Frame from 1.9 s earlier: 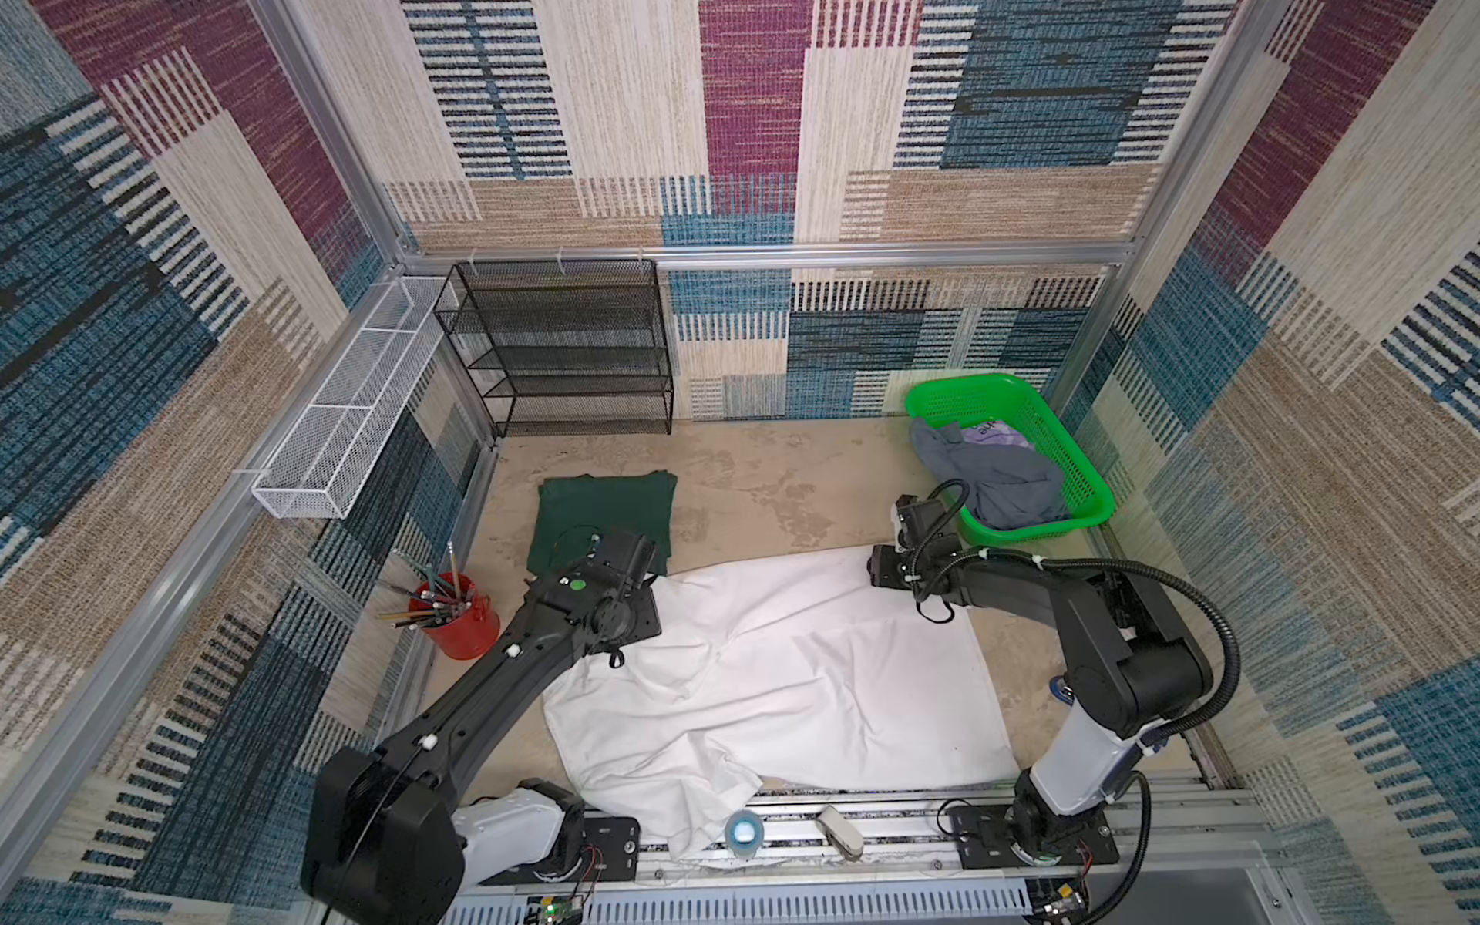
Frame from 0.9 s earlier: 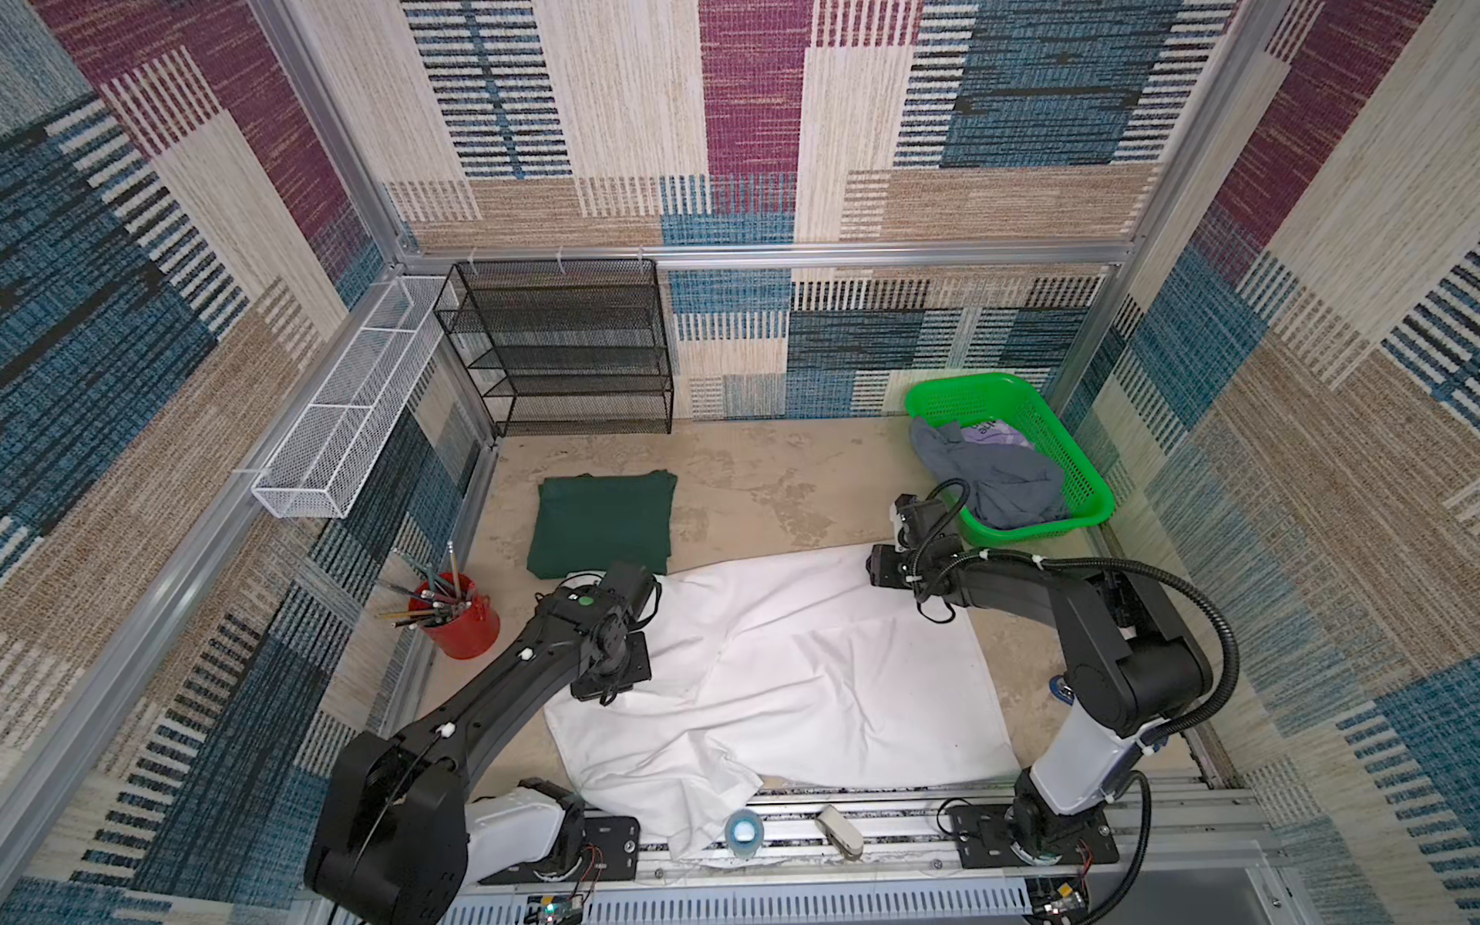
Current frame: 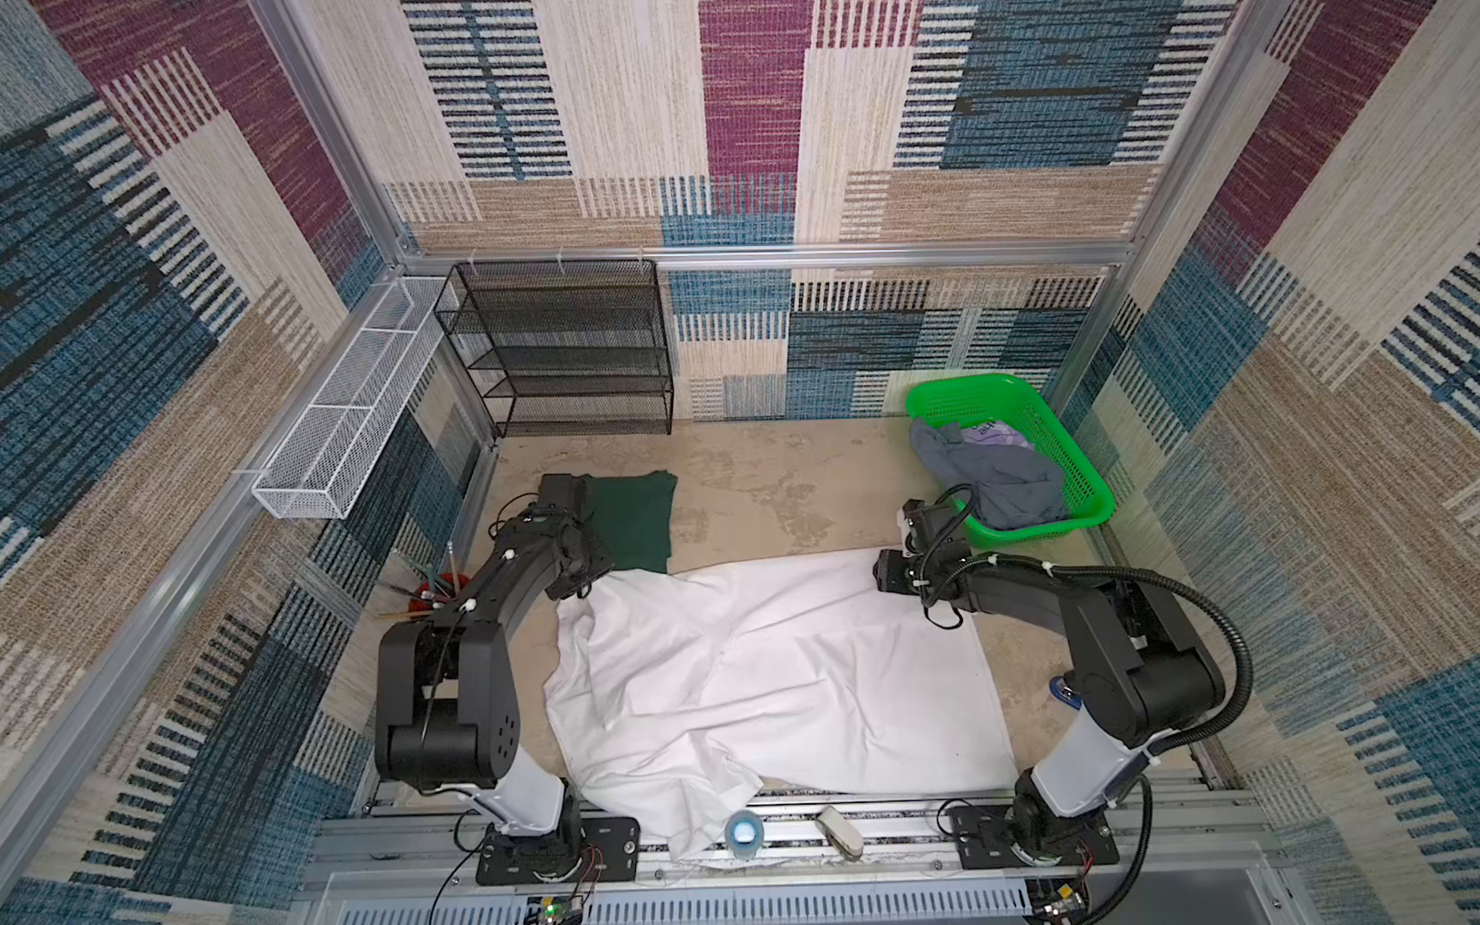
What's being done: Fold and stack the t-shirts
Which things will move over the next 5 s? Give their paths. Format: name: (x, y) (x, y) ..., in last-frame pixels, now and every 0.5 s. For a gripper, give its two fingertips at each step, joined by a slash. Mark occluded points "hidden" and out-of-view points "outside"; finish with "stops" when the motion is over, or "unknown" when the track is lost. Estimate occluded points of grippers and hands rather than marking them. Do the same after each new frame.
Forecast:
white t-shirt: (765, 684) (765, 684) (753, 667) (730, 640) (701, 620) (701, 620) (732, 616) (740, 615) (738, 602) (728, 580) (723, 571)
folded dark green t-shirt: (601, 525) (601, 525) (601, 525) (601, 524) (601, 523) (601, 523) (620, 521) (624, 520) (621, 510) (618, 498) (617, 495)
left gripper: (590, 590)/(576, 597) (586, 593)/(574, 600) (580, 566)/(569, 573) (570, 524)/(561, 531) (558, 499)/(546, 508) (621, 589)/(607, 597) (638, 638)/(622, 647) (652, 584)/(636, 592) (658, 559)/(642, 566) (657, 540)/(641, 547) (680, 618)/(663, 623)
right gripper: (876, 567)/(879, 580) (875, 567)/(877, 579) (865, 550)/(867, 560) (852, 521)/(855, 530) (850, 498)/(853, 510) (845, 557)/(848, 567) (874, 556)/(876, 567) (855, 521)/(857, 531) (833, 496)/(835, 505) (833, 478)/(835, 489) (853, 535)/(856, 548)

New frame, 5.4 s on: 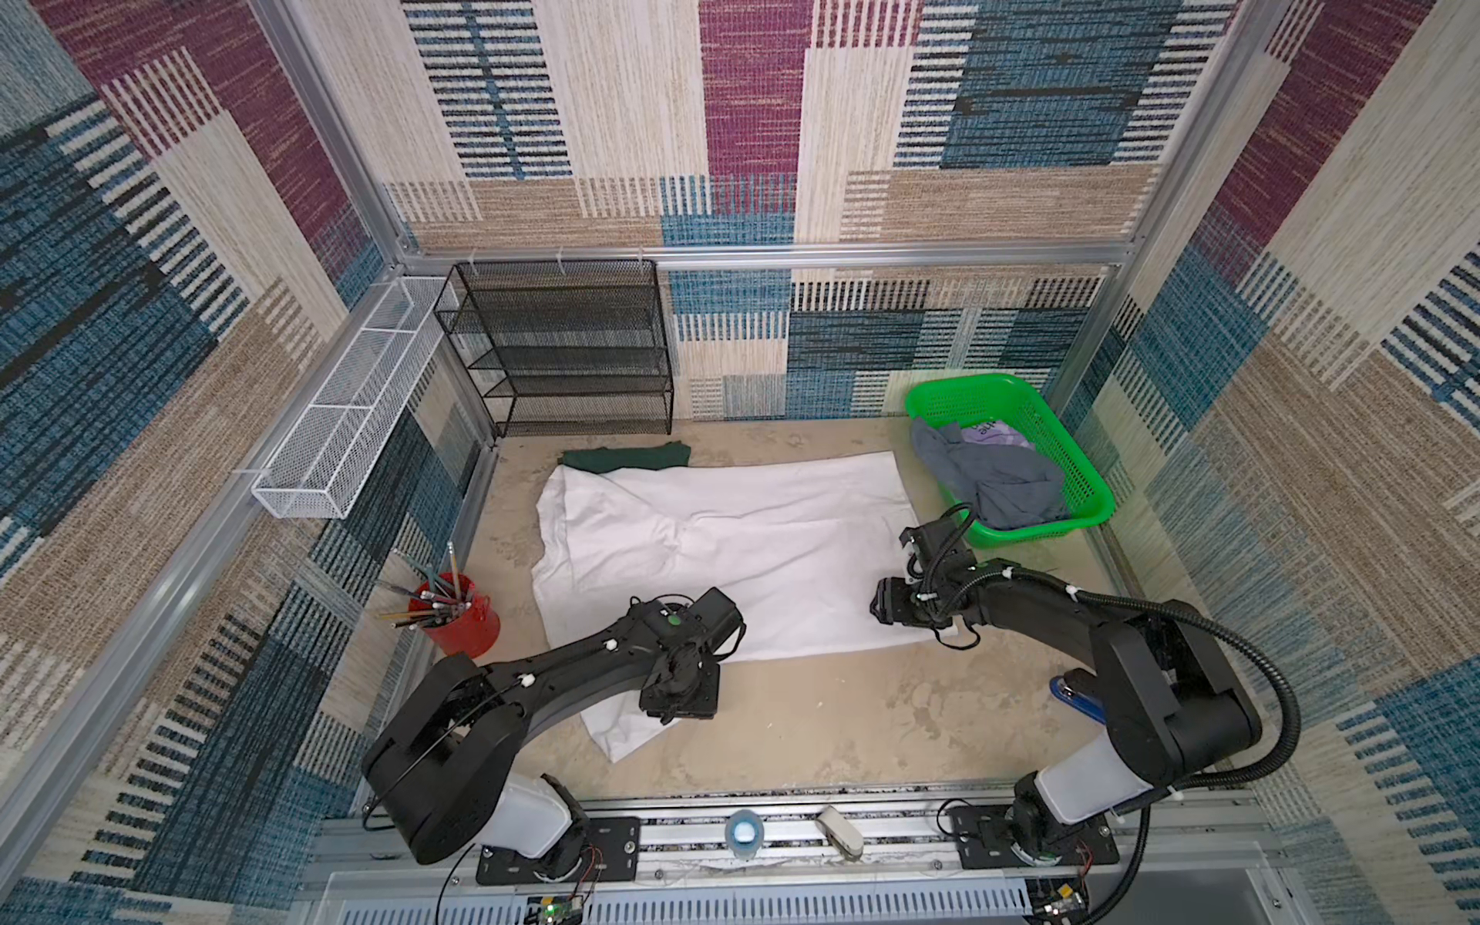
left gripper: (705, 710)/(687, 712) (718, 711)/(699, 712) (682, 732)/(662, 734) (658, 745)/(637, 750) (656, 744)/(635, 752) (648, 743)/(628, 752) (631, 745)/(613, 754) (636, 751)/(617, 760) (643, 747)/(625, 758) (651, 742)/(632, 754) (661, 732)/(643, 745)
right gripper: (872, 601)/(876, 615) (870, 598)/(875, 612) (807, 620)/(814, 634) (737, 654)/(746, 668) (700, 677)/(709, 691) (707, 675)/(716, 689) (710, 674)/(720, 688) (744, 643)/(753, 657) (765, 633)/(774, 647) (785, 626)/(794, 640) (809, 617)/(819, 631)

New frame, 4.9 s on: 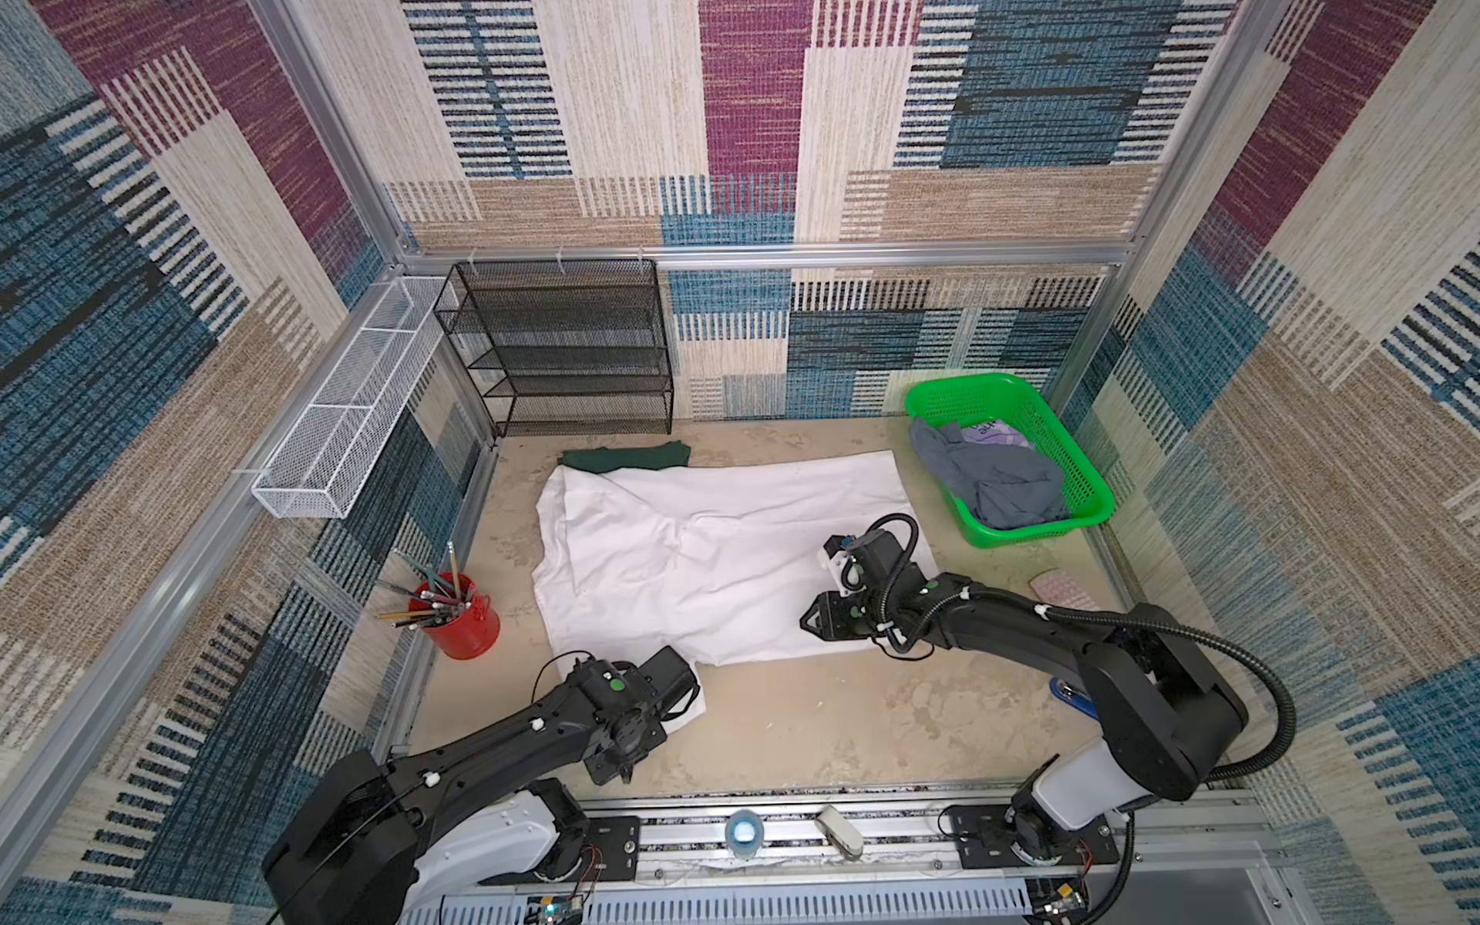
white t-shirt: (721, 569) (721, 569) (721, 569) (721, 569) (722, 568) (724, 565) (726, 559) (730, 546) (728, 536) stops
left gripper: (657, 738)/(638, 752) (671, 715)/(653, 727) (664, 712)/(650, 722) (649, 715)/(639, 723) (632, 711)/(623, 718) (606, 700)/(597, 707) (605, 635)/(596, 642) (608, 546)/(598, 553) (607, 496)/(598, 503) (613, 481)/(602, 489) (626, 492)/(610, 503)
right gripper: (800, 620)/(809, 634) (851, 607)/(859, 622) (905, 610)/(910, 624) (933, 620)/(936, 631) (935, 616)/(937, 626) (944, 613)/(946, 623) (929, 587)/(932, 596) (919, 551)/(921, 560) (909, 524)/(912, 533) (900, 517)/(903, 528) (887, 518)/(893, 533)

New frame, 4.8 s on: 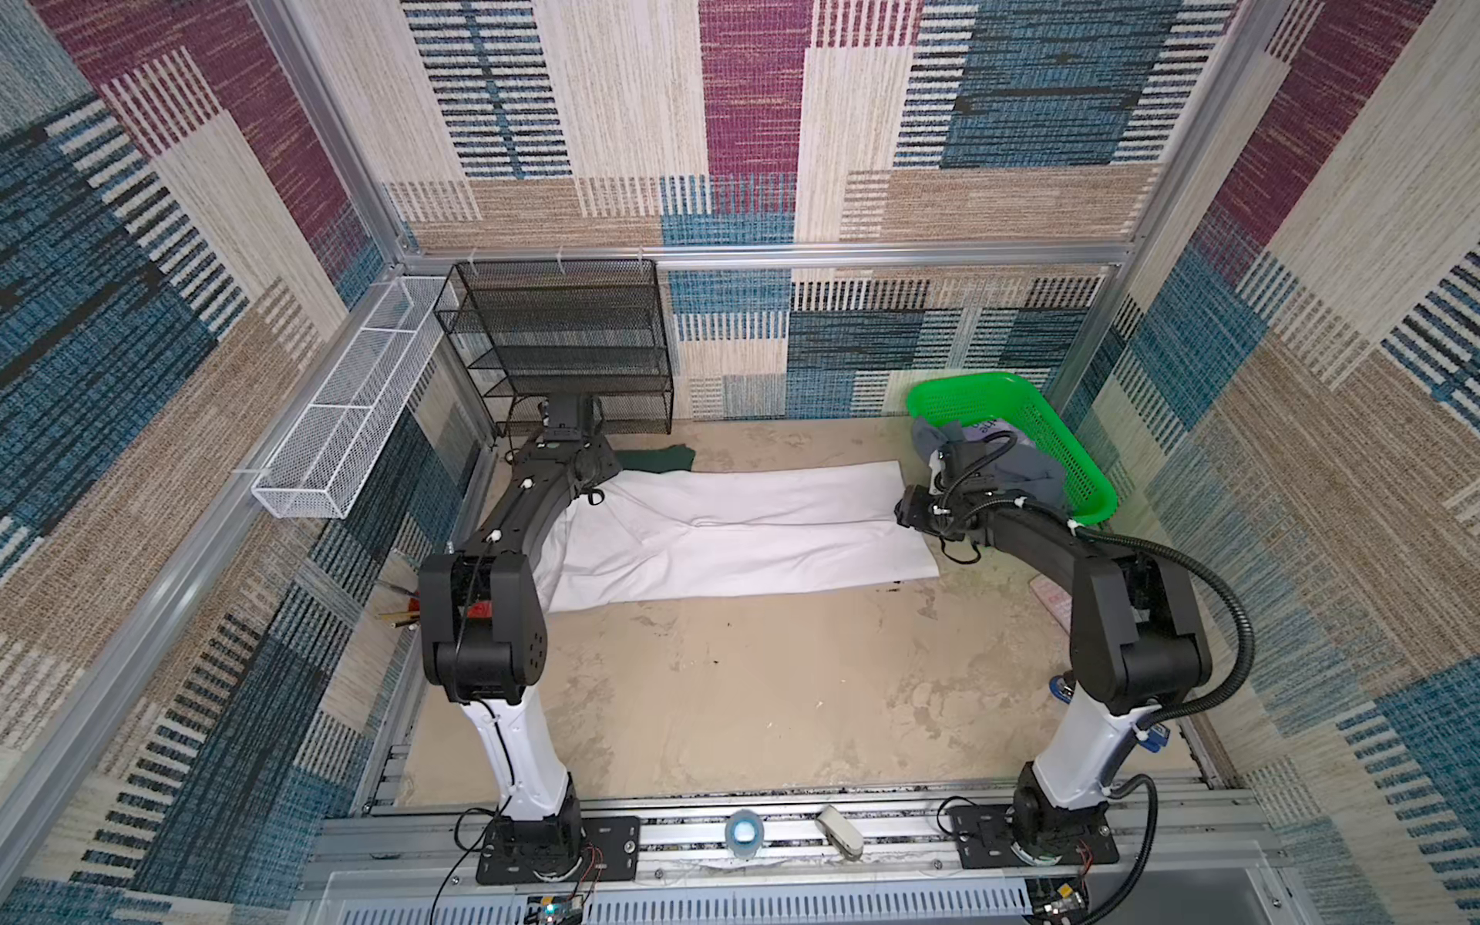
left gripper: (615, 472)/(599, 483) (647, 532)/(631, 543) (652, 534)/(638, 546) (656, 501)/(643, 510) (656, 478)/(644, 485) (636, 502)/(622, 512) (587, 565)/(571, 580) (585, 571)/(569, 586) (583, 579)/(569, 592) (578, 576)/(566, 588) (572, 573)/(560, 586)
right gripper: (895, 506)/(900, 523) (872, 541)/(879, 555) (872, 546)/(879, 560) (874, 548)/(880, 561) (879, 552)/(884, 564) (893, 562)/(898, 574) (902, 568)/(904, 581) (909, 570)/(912, 584) (910, 566)/(914, 580) stops

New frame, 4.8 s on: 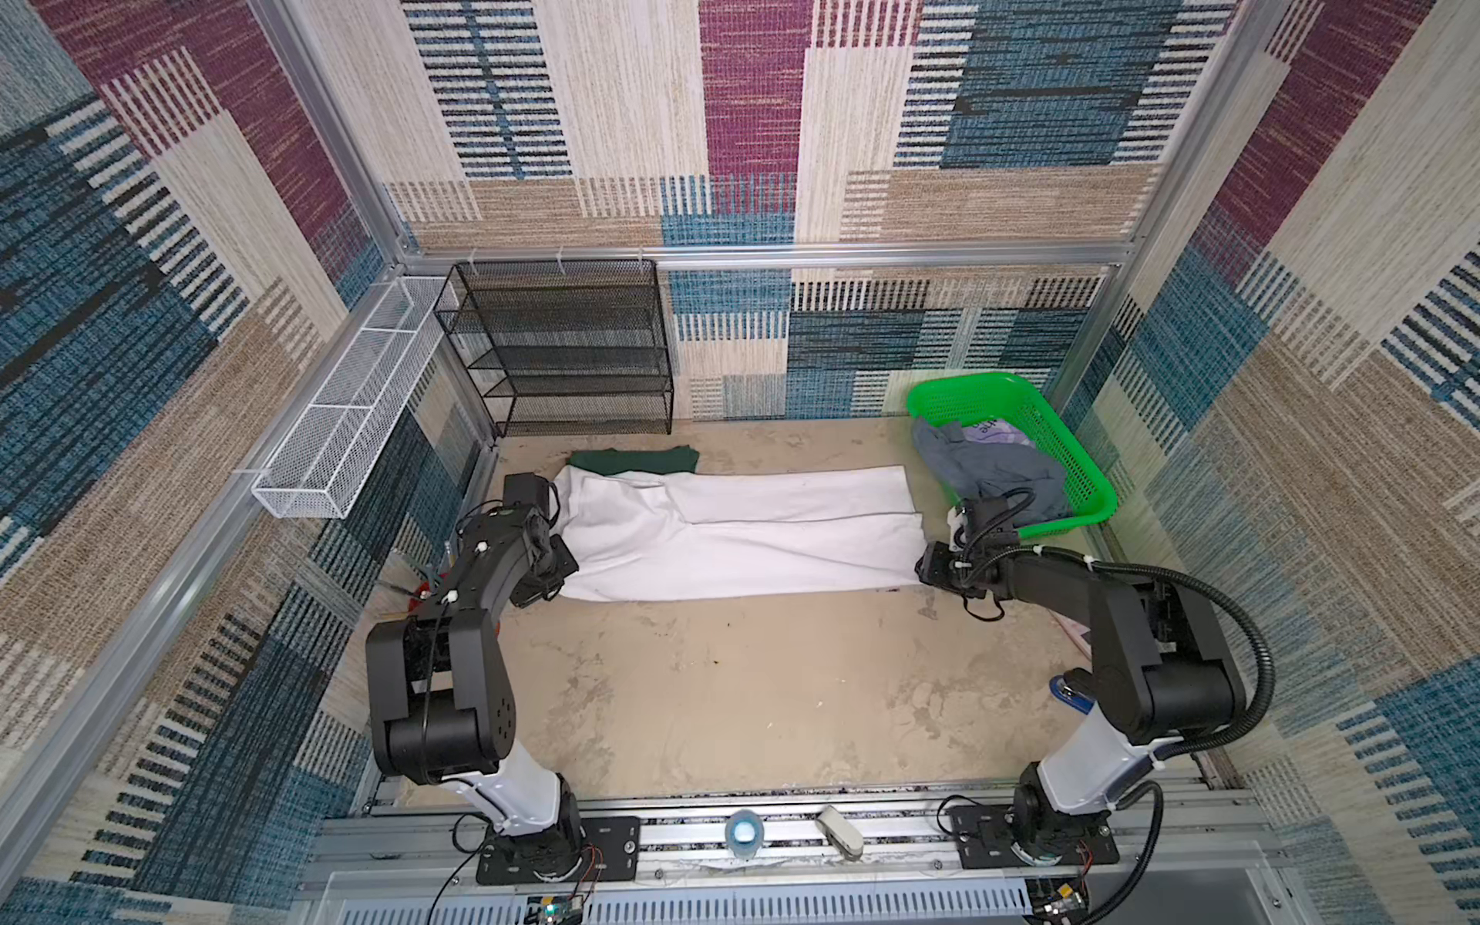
white t-shirt: (731, 534) (728, 539) (728, 539) (728, 539) (736, 550) (747, 575) (752, 592) (751, 592) (754, 598) (776, 611) (815, 625)
left gripper: (573, 569)/(562, 580) (571, 578)/(557, 592) (582, 589)/(564, 603) (588, 587)/(572, 602) (585, 577)/(571, 592) (581, 570)/(566, 585) (615, 530)/(599, 543) (672, 474)/(656, 482) (671, 477)/(654, 485) (653, 479)/(637, 489) (626, 480)/(609, 491)
right gripper: (918, 564)/(920, 578) (925, 578)/(930, 592) (917, 571)/(923, 586) (913, 563)/(917, 576) (922, 589)/(925, 598) (920, 618)/(925, 630) (864, 595)/(871, 608) (785, 552)/(792, 562) (781, 564)/(788, 573) (813, 577)/(819, 587) (863, 587)/(868, 597)

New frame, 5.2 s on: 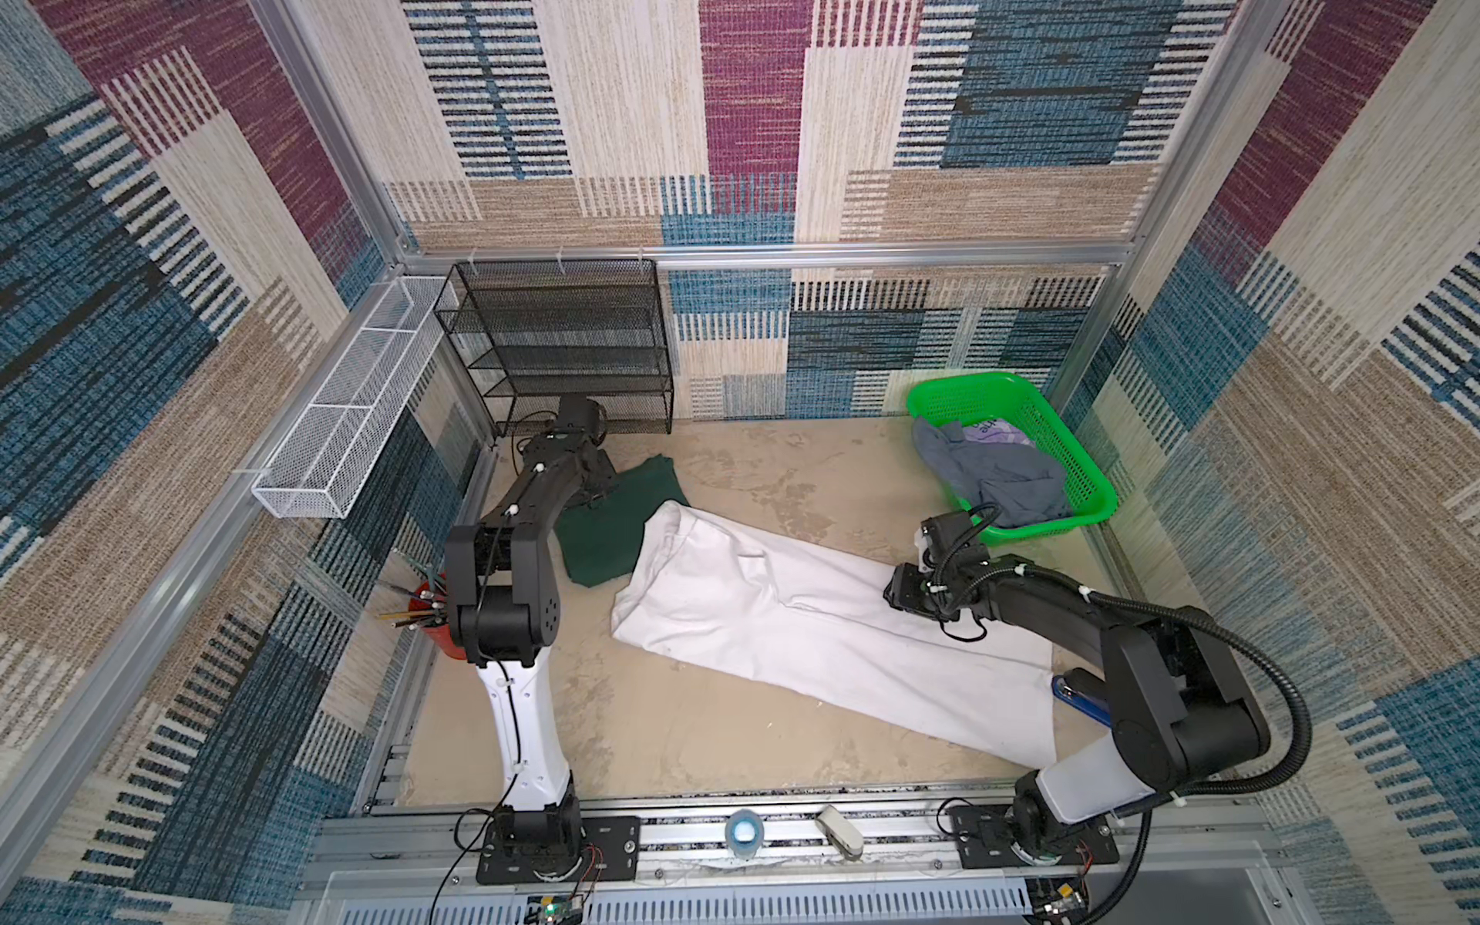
white t-shirt: (832, 631) (832, 631) (832, 631) (835, 631) (863, 615) (811, 614) (784, 613) (784, 613) (781, 608) (775, 591) (784, 583)
folded dark green t-shirt: (622, 520) (618, 520) (592, 523) (592, 518) (597, 509) (595, 501) (601, 498) (581, 513) (557, 536) stops
left gripper: (613, 481)/(597, 493) (629, 520)/(615, 529) (617, 520)/(601, 530) (715, 580)/(698, 587) (768, 511)/(754, 518) (756, 491)/(740, 497) (702, 495)/(687, 501) (660, 526)/(646, 532) (714, 557)/(698, 562) (751, 550)/(735, 555) (749, 550)/(733, 555)
right gripper: (886, 592)/(890, 601) (865, 584)/(872, 595) (863, 583)/(869, 594) (860, 578)/(867, 587) (851, 583)/(858, 592) (821, 586)/(828, 595) (806, 576)/(813, 587) (813, 581)/(820, 590) (814, 597)/(821, 606) (809, 573)/(816, 584) (826, 541)/(835, 555)

